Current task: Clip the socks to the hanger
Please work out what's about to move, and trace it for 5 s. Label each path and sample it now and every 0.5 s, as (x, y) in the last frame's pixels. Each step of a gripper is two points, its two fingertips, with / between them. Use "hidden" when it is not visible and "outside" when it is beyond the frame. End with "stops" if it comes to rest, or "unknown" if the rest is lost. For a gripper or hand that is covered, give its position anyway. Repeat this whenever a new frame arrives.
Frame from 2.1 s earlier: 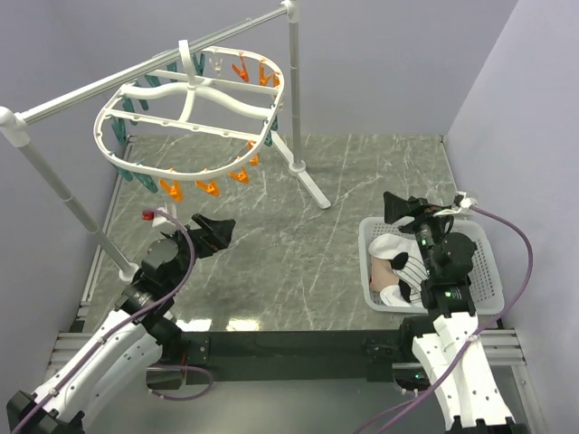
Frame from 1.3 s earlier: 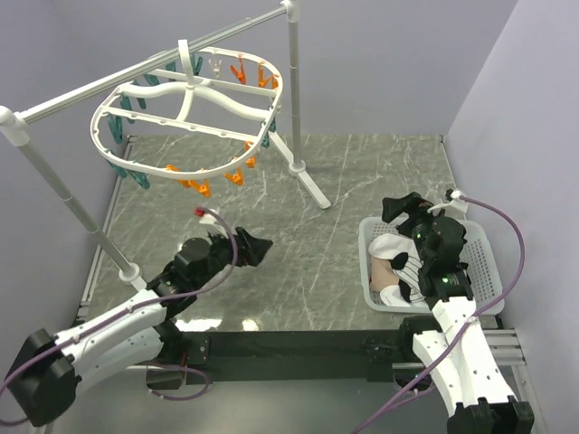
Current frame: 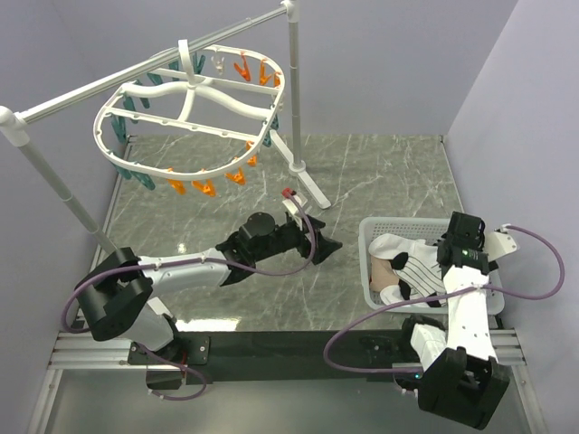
white striped sock with black toe: (418, 273) (418, 273) (420, 275) (423, 252) (415, 259) (418, 260) (415, 260) (411, 258) (395, 243) (386, 233) (371, 222)
robot's left gripper: (324, 225)/(341, 244) (316, 219)/(334, 236) (313, 216)/(330, 233) (318, 214)/(334, 234) (343, 220)/(354, 243) (347, 226)/(356, 248) (345, 225)/(355, 248) (344, 225)/(355, 247) (348, 222)/(359, 245) (364, 218)/(379, 238) (341, 215)/(356, 235)
robot's right gripper: (453, 252)/(464, 273) (445, 256)/(457, 274) (449, 265)/(449, 265) (450, 233)/(450, 233) (425, 246)/(425, 246) (427, 237)/(438, 250) (409, 242)/(422, 252) (415, 251)/(415, 251) (412, 225)/(412, 225) (395, 213)/(395, 213) (377, 203)/(377, 203)

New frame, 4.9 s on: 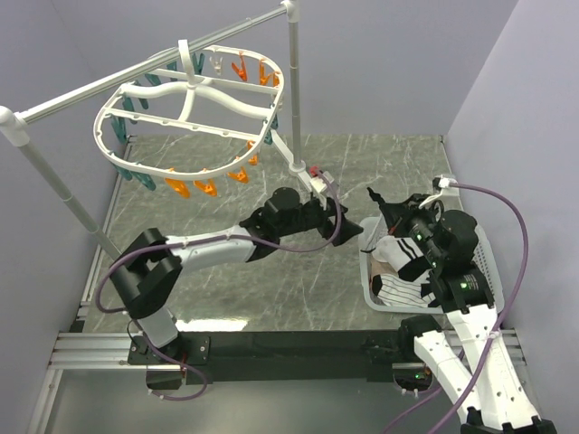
white striped sock with black toe: (374, 222) (359, 222) (386, 232) (410, 231) (373, 255) (372, 250) (370, 246) stops
robot's left gripper: (347, 211)/(362, 230) (314, 229)/(329, 249) (300, 231)/(319, 247) (292, 227)/(312, 240) (286, 227)/(307, 240) (280, 225)/(301, 237) (275, 228)/(296, 239) (257, 246)/(277, 253) (232, 245)/(252, 244) (227, 244)/(241, 246) (210, 229)/(225, 239)
robot's right gripper: (381, 204)/(381, 204) (361, 205)/(361, 205) (401, 218)/(401, 218) (410, 208)/(410, 208) (373, 236)/(373, 236) (359, 231)/(359, 231) (344, 222)/(370, 215) (317, 203)/(339, 193) (286, 217)/(305, 205) (282, 222)/(299, 208) (291, 221)/(309, 206)

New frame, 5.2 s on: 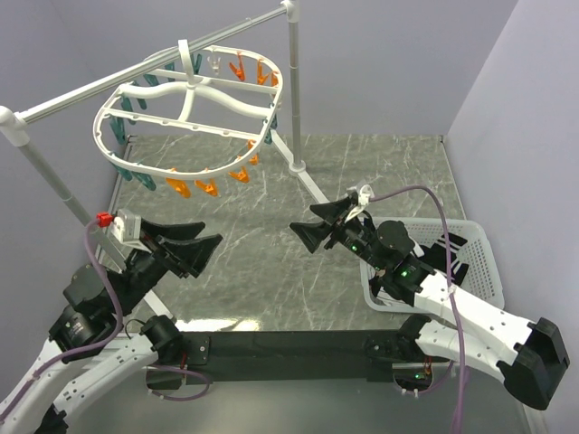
orange clothes clip: (178, 187) (175, 186) (177, 187) (174, 184) (176, 183) (174, 179) (177, 176) (191, 176) (196, 177) (191, 177) (185, 175)
robot's left gripper: (203, 223)/(220, 233) (184, 207)/(206, 215) (160, 191)/(187, 194) (158, 183)/(189, 182) (165, 181)/(198, 179) (169, 179)/(196, 177) (180, 174)/(194, 173) (197, 177)/(210, 177) (200, 178)/(213, 177) (198, 179)/(211, 178) (193, 180)/(205, 179)
robot's right gripper: (291, 223)/(309, 207) (271, 226)/(288, 203) (248, 219)/(263, 193) (243, 221)/(257, 195) (242, 222)/(257, 196) (242, 222)/(256, 197) (241, 223)/(255, 198) (230, 223)/(243, 198) (216, 210)/(233, 188) (199, 198)/(213, 180) (202, 180)/(206, 176)

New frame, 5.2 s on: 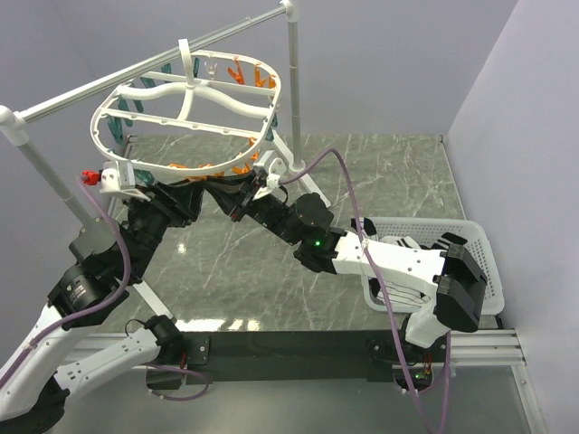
white oval clip hanger: (185, 112) (188, 112) (189, 112) (191, 112) (192, 111) stops
orange clothes clip: (183, 174) (179, 179) (176, 178) (180, 179) (188, 180) (206, 182) (217, 181) (217, 180) (213, 177) stops
robot's left gripper: (189, 181)/(204, 179) (178, 179)/(193, 178) (170, 178)/(188, 175) (175, 180)/(197, 179) (190, 183)/(211, 187) (187, 181)/(208, 183) (189, 176)/(212, 178) (197, 174)/(219, 177) (203, 173)/(225, 176) (203, 175)/(221, 175) (209, 172)/(226, 172)
robot's right gripper: (202, 181)/(204, 178) (197, 197)/(198, 195) (199, 199)/(200, 197) (206, 197)/(209, 192) (205, 198)/(215, 182) (211, 189)/(223, 172) (208, 196)/(218, 180) (208, 189)/(215, 177) (209, 185)/(214, 178) (211, 182)/(216, 175) (212, 180)/(217, 174)

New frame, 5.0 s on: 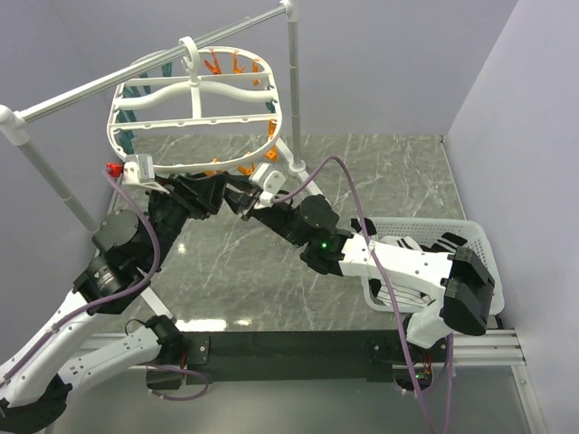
white striped sock with black toe: (369, 244) (369, 244) (369, 244) (369, 244) (369, 244) (369, 244) (369, 244) (369, 244) (351, 245) (319, 248) (290, 233)
white oval clip hanger: (194, 108) (197, 108) (193, 108) (195, 105) (199, 102) (203, 103) (203, 103) (202, 104) (202, 103) (205, 100) (213, 95)
orange clothes clip: (216, 175) (217, 175) (216, 175) (217, 176) (218, 175) (218, 173) (219, 173) (219, 174) (222, 172) (229, 168) (239, 165)
robot's left gripper: (210, 172)/(227, 172) (208, 172)/(224, 171) (210, 171)/(220, 170) (210, 170)/(218, 170) (212, 170)/(220, 169) (211, 166)/(218, 165) (211, 166)/(218, 166) (212, 167)/(219, 167) (213, 167)/(220, 167) (223, 163)/(229, 162) (231, 159)/(237, 157)
robot's right gripper: (212, 180)/(217, 174) (211, 179)/(216, 173) (211, 180)/(216, 174) (208, 187)/(218, 174) (259, 230)/(281, 197) (364, 206)/(395, 211) (354, 224)/(379, 224) (352, 229)/(370, 227) (362, 228)/(362, 228) (330, 216)/(330, 216) (280, 218)/(280, 218)

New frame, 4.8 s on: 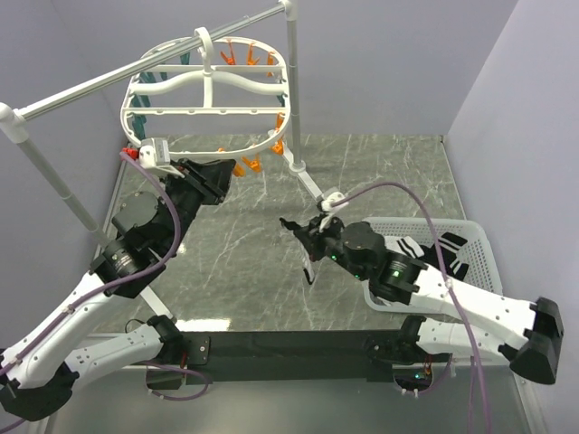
white striped sock with black toe: (302, 249) (281, 225) (266, 213) (268, 209) (266, 207) (264, 206) (262, 205) (260, 203) (257, 203) (251, 196) (246, 188)
white oval clip hanger: (206, 99) (214, 93) (214, 90) (213, 90) (213, 90) (213, 89) (213, 89) (213, 89) (216, 94) stops
orange clothes clip: (233, 166) (241, 165) (242, 165) (241, 164) (242, 164) (242, 164) (242, 164) (243, 164) (244, 163) stops
robot's left gripper: (225, 160)/(231, 159) (236, 159)/(243, 158) stops
robot's right gripper: (296, 229)/(296, 229) (261, 201)/(261, 201) (259, 193)/(259, 193) (261, 189)/(261, 189) (258, 187)/(258, 187) (256, 187)/(256, 187) (255, 183)/(255, 183) (250, 182)/(250, 182) (247, 183)/(247, 183) (246, 185)/(246, 185) (235, 205)/(255, 193)

